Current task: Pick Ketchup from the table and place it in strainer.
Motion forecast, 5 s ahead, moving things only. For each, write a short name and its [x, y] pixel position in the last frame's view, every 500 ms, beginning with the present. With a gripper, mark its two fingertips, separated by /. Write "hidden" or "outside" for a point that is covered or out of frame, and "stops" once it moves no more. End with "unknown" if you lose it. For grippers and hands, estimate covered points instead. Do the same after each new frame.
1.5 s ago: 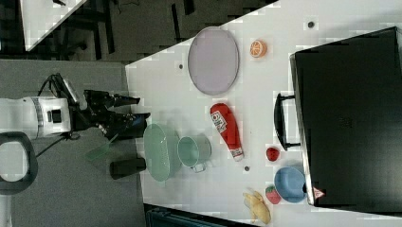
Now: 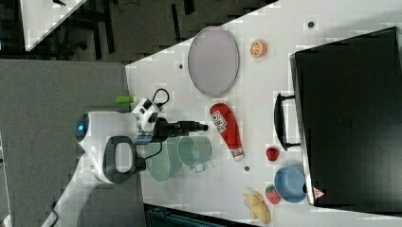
red ketchup bottle: [227, 130] [227, 130] [223, 130] [209, 131] [194, 131] [171, 129] [153, 145] [135, 161] [144, 158] [153, 155] [162, 152]
black two-finger gripper: [199, 125]/[208, 128] [207, 118]/[216, 120] [215, 120]/[224, 123] [203, 120]/[212, 123] [191, 120]/[201, 122] [171, 117]/[181, 119] [155, 136]/[163, 138] [139, 155]/[145, 157] [136, 148]/[144, 150] [133, 139]/[143, 143] [130, 130]/[141, 136]

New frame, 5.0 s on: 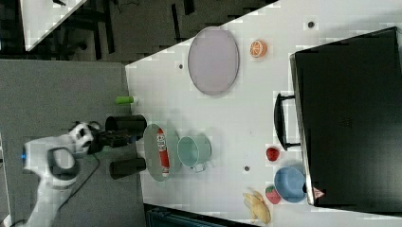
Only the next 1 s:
black two-finger gripper: [131, 132]/[142, 136] [117, 113]/[131, 130] [123, 110]/[140, 140]

